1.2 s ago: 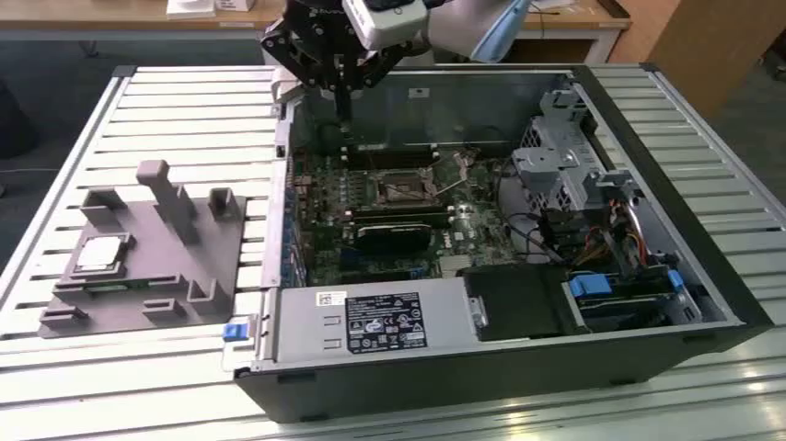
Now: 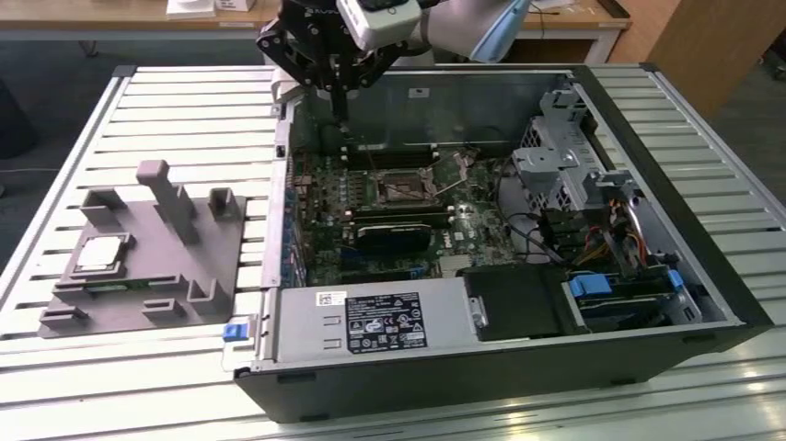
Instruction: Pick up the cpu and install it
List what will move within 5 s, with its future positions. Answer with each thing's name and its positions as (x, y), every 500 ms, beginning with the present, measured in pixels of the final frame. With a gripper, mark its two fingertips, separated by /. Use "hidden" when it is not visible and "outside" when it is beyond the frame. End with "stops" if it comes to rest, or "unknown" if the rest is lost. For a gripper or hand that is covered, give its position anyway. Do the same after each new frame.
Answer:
gripper: (342, 127)/(341, 127) (338, 128)/(337, 128) (334, 128)/(334, 128) (333, 128)/(332, 128) (331, 128)/(330, 128) (330, 128)/(329, 128) (328, 128)/(328, 128) (327, 128)/(327, 128) stops

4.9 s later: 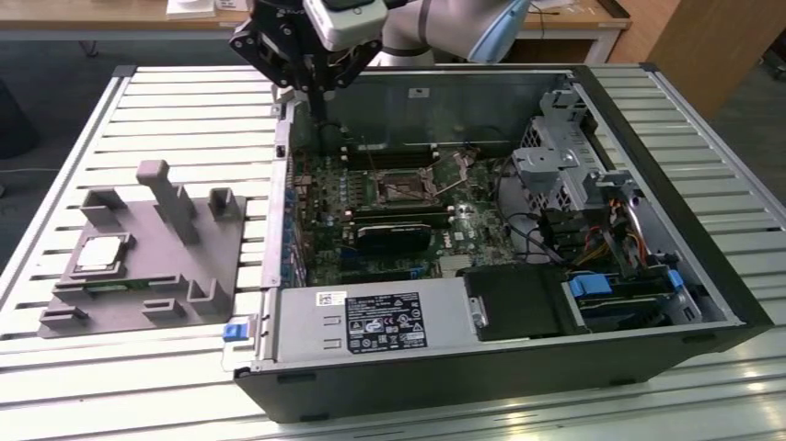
gripper: (321, 128)/(321, 128) (319, 128)/(319, 128) (317, 129)/(316, 129) (314, 129)/(314, 129) (312, 129)/(311, 129) (307, 129)/(306, 129) (299, 130)/(299, 130) (292, 130)/(291, 130) (284, 130)/(284, 130) (278, 130)/(277, 130) (273, 131)/(272, 131)

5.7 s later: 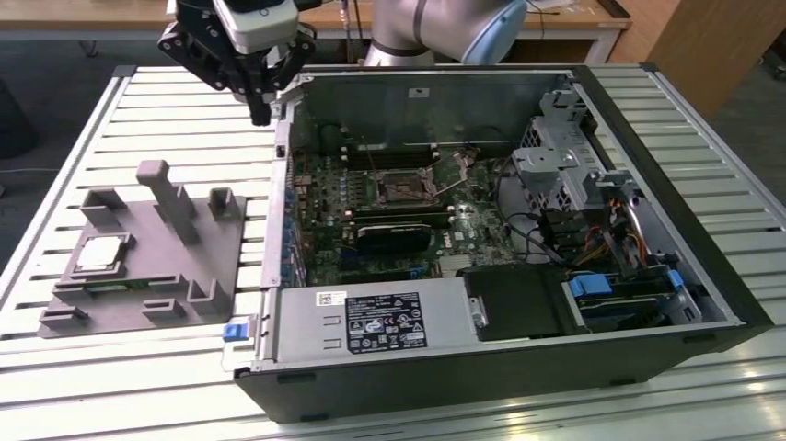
gripper: (265, 131)/(264, 131) (259, 131)/(259, 131) (252, 132)/(252, 132) (246, 132)/(245, 132) (240, 133)/(239, 133) (234, 133)/(234, 133) (229, 133)/(228, 133) (223, 134)/(223, 134) (214, 134)/(214, 134) (207, 134)/(206, 134) (200, 135)/(200, 135)

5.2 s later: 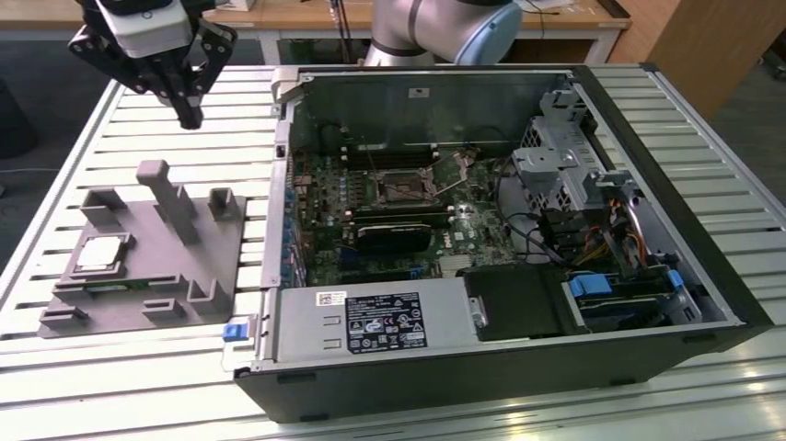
gripper: (197, 135)/(197, 135) (189, 135)/(189, 135) (183, 136)/(182, 136) (176, 136)/(176, 136) (169, 137)/(169, 137) (163, 137)/(162, 137) (157, 137)/(156, 137) (150, 138)/(150, 138) (144, 138)/(143, 138) (138, 139)/(137, 139) (128, 139)/(127, 139)

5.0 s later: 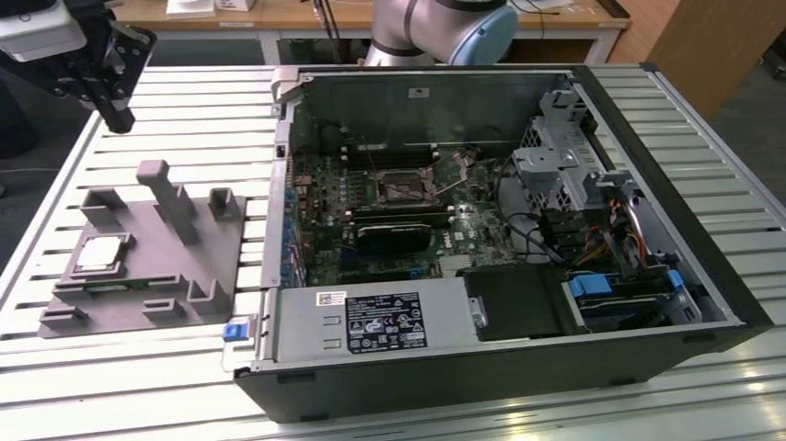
gripper: (128, 139)/(127, 139) (116, 140)/(116, 140) (105, 141)/(104, 141) (91, 141)/(90, 141) (75, 142)/(74, 142) (61, 143)/(61, 143) (51, 145)/(50, 145) (46, 148)/(46, 148) (40, 151)/(40, 151) (32, 155)/(31, 155) (22, 160)/(21, 160)

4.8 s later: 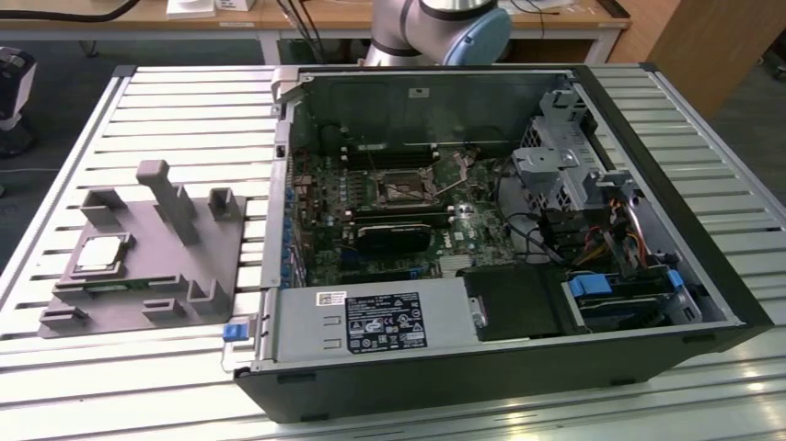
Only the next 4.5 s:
gripper: (26, 158)/(25, 158) (18, 161)/(18, 161) (17, 164)/(16, 164) (18, 169)/(17, 169) (19, 173)/(18, 173) (21, 175)/(20, 175) (23, 177)/(22, 177) (28, 182)/(27, 182) (33, 188)/(32, 188) (41, 194)/(34, 193)

